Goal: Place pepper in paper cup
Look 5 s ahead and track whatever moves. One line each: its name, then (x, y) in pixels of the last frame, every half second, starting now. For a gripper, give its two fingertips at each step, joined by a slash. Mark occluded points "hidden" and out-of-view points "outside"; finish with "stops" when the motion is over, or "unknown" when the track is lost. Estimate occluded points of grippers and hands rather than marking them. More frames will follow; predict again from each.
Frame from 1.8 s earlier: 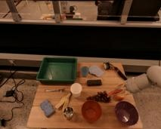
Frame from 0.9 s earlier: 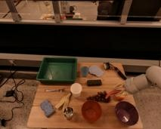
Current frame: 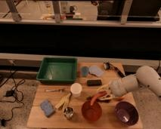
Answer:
red chili pepper: (97, 97) (92, 98) (86, 99) (80, 99) (72, 96) (72, 93) (71, 93) (69, 91) (68, 91) (68, 91) (69, 90)
robot's right gripper: (99, 95)/(98, 94) (96, 98)/(95, 97) (95, 98)/(94, 97) (80, 97)/(80, 96) (73, 93)/(72, 91) (73, 91)/(72, 89) (73, 91)/(72, 89) (70, 89)/(70, 88) (69, 89)/(69, 88) (68, 90)/(68, 89) (69, 88)/(69, 87)

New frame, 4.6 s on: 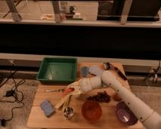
red chili pepper: (67, 92) (69, 90) (72, 90) (71, 90) (71, 89) (70, 89) (70, 89) (74, 92) (74, 94) stops
white paper cup: (76, 90) (76, 90) (76, 91) (76, 91) (76, 91) (76, 91) (76, 91) (76, 91) (75, 94) stops
robot's right gripper: (68, 90)/(68, 89) (70, 88)/(70, 87) (73, 89)/(72, 88) (71, 87)/(71, 86) (71, 87)/(71, 86) (72, 90)/(70, 83) (74, 95)/(69, 78) stops

